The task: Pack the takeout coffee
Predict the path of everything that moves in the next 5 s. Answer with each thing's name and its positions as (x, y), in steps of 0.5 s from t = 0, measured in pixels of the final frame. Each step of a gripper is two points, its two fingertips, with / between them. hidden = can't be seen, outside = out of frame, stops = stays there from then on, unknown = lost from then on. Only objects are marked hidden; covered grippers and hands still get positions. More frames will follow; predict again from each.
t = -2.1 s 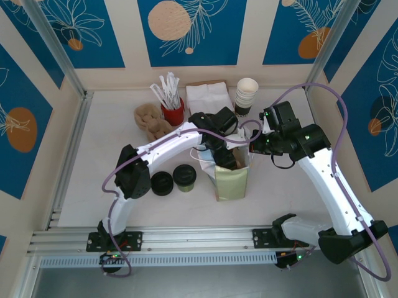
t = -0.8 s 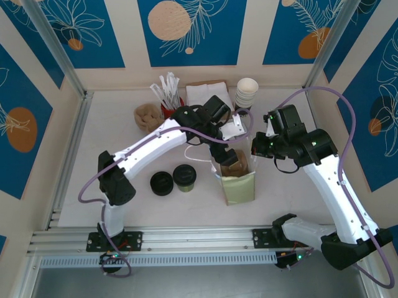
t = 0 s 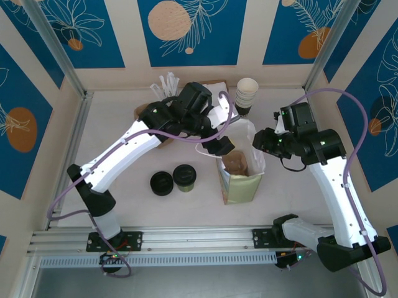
paper bag with white handles: (241, 161) (241, 161) (241, 161) (241, 161) (240, 159) (238, 163) (235, 165) (233, 164) (232, 161) stops
robot's left gripper: (224, 125)/(233, 146) (220, 123)/(230, 144) (214, 122)/(225, 145) (213, 123)/(224, 145) (211, 124)/(222, 146) (201, 114)/(216, 138) (193, 108)/(211, 132) (188, 108)/(208, 128) (179, 124)/(200, 140) (167, 133)/(190, 145) (166, 151)/(188, 161)
robot's right gripper: (256, 142)/(265, 145) (263, 127)/(273, 130) (254, 125)/(264, 128) (248, 130)/(259, 133) (248, 132)/(249, 132) (247, 132)/(248, 132) (246, 133)/(247, 133) (246, 136)/(247, 136) (247, 134)/(251, 136) (251, 126)/(258, 130) (254, 126)/(263, 129)

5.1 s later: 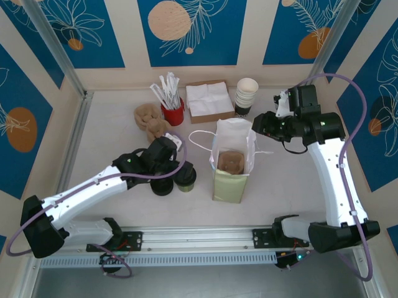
robot's left gripper: (165, 155)/(187, 165) (167, 165)/(189, 173) (166, 169)/(189, 177) (169, 168)/(193, 173) (174, 170)/(195, 174) (176, 172)/(195, 175) (175, 173)/(193, 177) (175, 173)/(194, 177) (177, 173)/(194, 177) (179, 172)/(195, 176) (176, 167)/(193, 172)
robot's right gripper: (255, 126)/(263, 129) (252, 133)/(261, 136) (252, 133)/(261, 136) (252, 132)/(261, 135) (251, 132)/(260, 136) (251, 133)/(260, 136) (252, 133)/(260, 137) (252, 133)/(261, 137) (252, 134)/(261, 138) (259, 126)/(267, 130) (251, 117)/(260, 117)

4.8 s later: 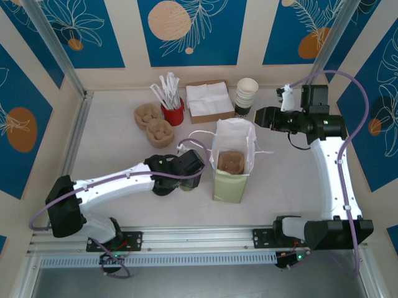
paper bag with white handles: (232, 160) (232, 160) (232, 160) (232, 160) (227, 158) (223, 155) (214, 153) (207, 155) (208, 159) (210, 162) (213, 164)
brown pulp cup carrier: (230, 170) (230, 170) (230, 170) (230, 170) (227, 168) (225, 166) (215, 163) (208, 165) (210, 169) (211, 172) (212, 173)
green coffee cup with black lid: (187, 176) (180, 162) (173, 146) (171, 138) (175, 134) (182, 133) (188, 134) (193, 135) (201, 136) (210, 139) (216, 145)
robot's left gripper: (177, 171)/(194, 175) (171, 156)/(189, 160) (159, 141)/(179, 147) (153, 128)/(174, 136) (158, 127)/(179, 136) (166, 125)/(186, 135) (172, 125)/(192, 136) (175, 125)/(195, 136) (187, 125)/(206, 135) (199, 129)/(217, 138) (205, 133)/(222, 142)
robot's right gripper: (255, 117)/(263, 118) (246, 118)/(255, 115) (237, 121)/(246, 115) (232, 124)/(236, 121) (227, 122)/(227, 121) (226, 117)/(227, 116) (218, 114)/(219, 114) (213, 116)/(214, 116) (215, 121)/(222, 122) (225, 124)/(234, 125) (235, 132)/(246, 133)

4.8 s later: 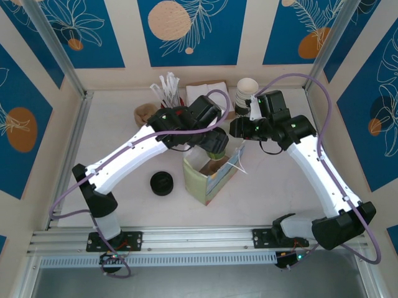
green coffee cup with black lid: (215, 144) (218, 147) (220, 149) (220, 150) (221, 151) stops
robot's left gripper: (204, 133)/(221, 142) (207, 136)/(224, 145) (210, 137)/(226, 146) (210, 138)/(226, 146) (211, 140)/(227, 148) (211, 141)/(227, 149) (213, 145)/(227, 154) (216, 145)/(229, 155) stops
robot's right gripper: (232, 129)/(242, 130) (241, 133)/(254, 137) (241, 149)/(253, 155) (239, 148)/(248, 153) (240, 149)/(247, 152) (243, 152)/(247, 153) (244, 148)/(248, 150) (240, 142)/(247, 145) (249, 141)/(258, 145) (246, 129)/(255, 133) (246, 115)/(254, 118)

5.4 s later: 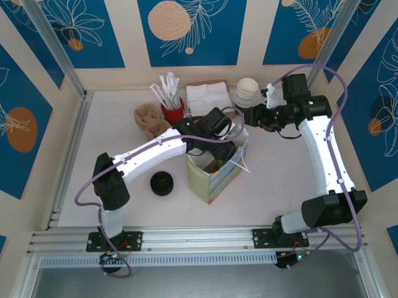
paper bag with white handles: (216, 160) (216, 160) (211, 155) (206, 150) (203, 147) stops
brown pulp cup carrier: (215, 171) (215, 171) (211, 166) (207, 160) (204, 155) stops
green coffee cup with black lid: (221, 152) (221, 153) (218, 150) (214, 147) (211, 144) stops
robot's left gripper: (216, 144)/(229, 152) (215, 143)/(229, 151) (212, 144)/(226, 152) (204, 141)/(218, 150) (200, 136)/(215, 144) stops
robot's right gripper: (244, 121)/(252, 124) (236, 129)/(245, 130) (229, 122)/(230, 122) (222, 118)/(222, 118) (217, 117)/(217, 117) (216, 117)/(216, 117) (216, 117)/(217, 117) (216, 117)/(216, 117) (216, 117)/(216, 117) (214, 117)/(216, 117) (216, 112)/(220, 111)

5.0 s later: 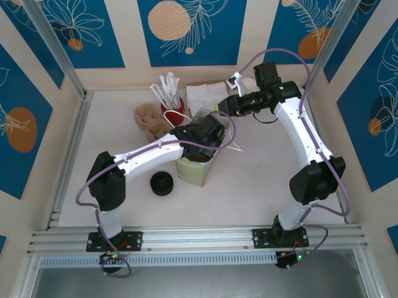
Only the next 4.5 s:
paper bag with white handles: (202, 147) (203, 146) (203, 145) (203, 145) (203, 144) (203, 144) (205, 143) (205, 143) (205, 141) (206, 139)
green coffee cup with black lid: (208, 145) (209, 142) (209, 140) (209, 138) (208, 137) (209, 137) (211, 136) stops
robot's left gripper: (200, 136)/(214, 144) (201, 134)/(215, 141) (203, 131)/(218, 137) (204, 132)/(218, 137) (204, 132)/(218, 137) (204, 132)/(218, 137) (203, 130)/(220, 137) (201, 130)/(221, 138) (201, 128)/(221, 135) (201, 125)/(222, 131)
robot's right gripper: (215, 112)/(220, 111) (225, 107)/(232, 106) (244, 109)/(251, 110) (246, 110)/(253, 112) (244, 111)/(251, 113) (242, 112)/(249, 114) (239, 105)/(245, 108) (237, 106)/(243, 109) (234, 105)/(240, 108) (230, 109)/(237, 112)

